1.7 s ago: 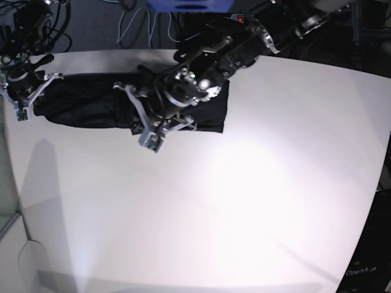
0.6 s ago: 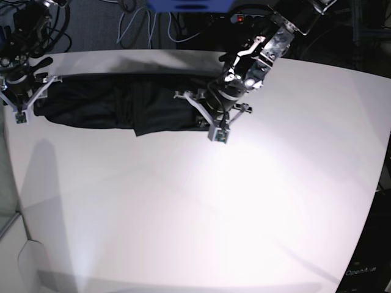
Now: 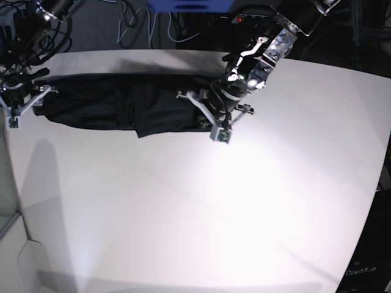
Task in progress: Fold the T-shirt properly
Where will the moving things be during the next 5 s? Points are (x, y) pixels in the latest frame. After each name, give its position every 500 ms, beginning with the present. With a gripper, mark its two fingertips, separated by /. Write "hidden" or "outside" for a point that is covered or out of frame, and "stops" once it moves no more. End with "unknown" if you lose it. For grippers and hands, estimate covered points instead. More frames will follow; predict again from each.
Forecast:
black T-shirt: (129, 103) (130, 103) (131, 104) (134, 104) (138, 106) (148, 107) (156, 108) (162, 109) (163, 110) (164, 112) (167, 112)
robot's left gripper: (204, 118)/(204, 118) (204, 118)/(204, 118) (204, 119)/(204, 119) (205, 119)/(205, 119) (206, 119)/(205, 119) (206, 119)/(206, 119) (205, 135)/(205, 135) (243, 115)/(243, 115) (230, 118)/(230, 118) (225, 120)/(225, 120) (225, 124)/(225, 124)
robot's right gripper: (42, 108)/(27, 108) (47, 105)/(30, 104) (52, 103)/(35, 103) (53, 107)/(51, 107) (53, 118)/(50, 118) (94, 115)/(91, 116) (117, 121)/(115, 122) (114, 126)/(112, 127) (133, 128)/(131, 129) (161, 132)/(159, 134) (185, 121)/(183, 124)

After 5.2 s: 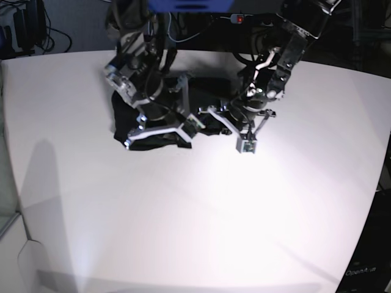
black T-shirt: (167, 112) (164, 112) (169, 111) (173, 110) (175, 109) (179, 109) (186, 109) stops
robot's left gripper: (225, 124)/(225, 124) (226, 124)/(226, 124) (227, 130)/(227, 130) (231, 125)/(231, 125) (256, 112)/(256, 112) (267, 90)/(267, 90) (269, 87)/(269, 87) (269, 87)/(269, 87) (269, 87)/(269, 87) (269, 86)/(269, 86) (254, 82)/(254, 82)
robot's right gripper: (183, 128)/(181, 130) (162, 137)/(160, 140) (190, 116)/(188, 118) (216, 108)/(215, 111) (219, 110)/(217, 112) (224, 116)/(223, 119) (239, 103)/(238, 105) (243, 93)/(236, 111) (256, 106)/(250, 126) (243, 143)/(242, 145) (133, 164)/(132, 166)

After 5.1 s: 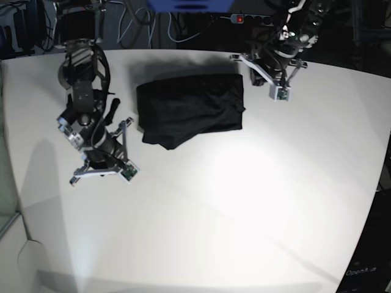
black T-shirt: (188, 108) (188, 108) (188, 110) (182, 118) (185, 118) (182, 118) (170, 119) (169, 119) stops
robot's left gripper: (255, 79)/(255, 79) (256, 70)/(255, 70) (232, 83)/(232, 83) (245, 128)/(244, 128) (250, 118)/(249, 118) (242, 134)/(242, 134) (205, 163)/(204, 163) (218, 192)/(218, 192) (275, 127)/(275, 127) (275, 119)/(275, 119) (274, 115)/(274, 115)
robot's right gripper: (122, 166)/(121, 168) (142, 122)/(141, 123) (143, 104)/(142, 105) (150, 83)/(149, 84) (122, 97)/(121, 98) (109, 104)/(108, 105) (116, 95)/(115, 95) (114, 107)/(112, 108) (144, 115)/(143, 116) (198, 97)/(197, 98) (189, 112)/(188, 113)

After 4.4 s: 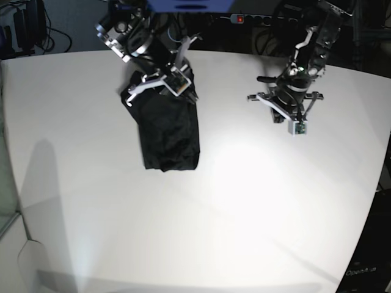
black T-shirt: (166, 119) (166, 119) (166, 119) (167, 119) (167, 119) (159, 120) (147, 123) (142, 125) (142, 125) (145, 126) (137, 128)
robot's left gripper: (275, 119)/(275, 119) (274, 115)/(274, 115) (274, 114)/(274, 114) (274, 114)/(274, 114) (275, 113)/(275, 113) (275, 113)/(275, 113) (275, 110)/(275, 110) stops
robot's right gripper: (194, 97)/(193, 98) (195, 108)/(194, 110) (186, 111)/(185, 112) (195, 104)/(194, 105) (205, 96)/(204, 97) (177, 113)/(176, 114) (181, 132)/(180, 133) (170, 165)/(169, 166) (156, 170)/(155, 171) (163, 158)/(162, 159) (144, 171)/(143, 172)

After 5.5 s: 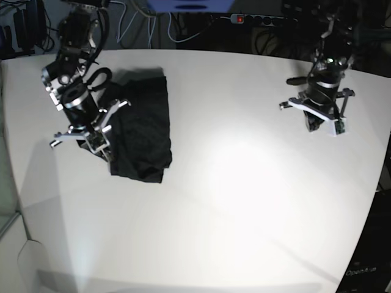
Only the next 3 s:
robot's left gripper: (307, 127)/(307, 127) (322, 107)/(322, 107) (329, 71)/(329, 71) (296, 33)/(296, 33) (289, 23)/(289, 23) (261, 14)/(261, 14) (270, 9)/(270, 9)
robot's right gripper: (116, 157)/(114, 158) (79, 117)/(78, 118) (38, 97)/(36, 97) (38, 63)/(37, 63) (46, 25)/(45, 25) outside outside

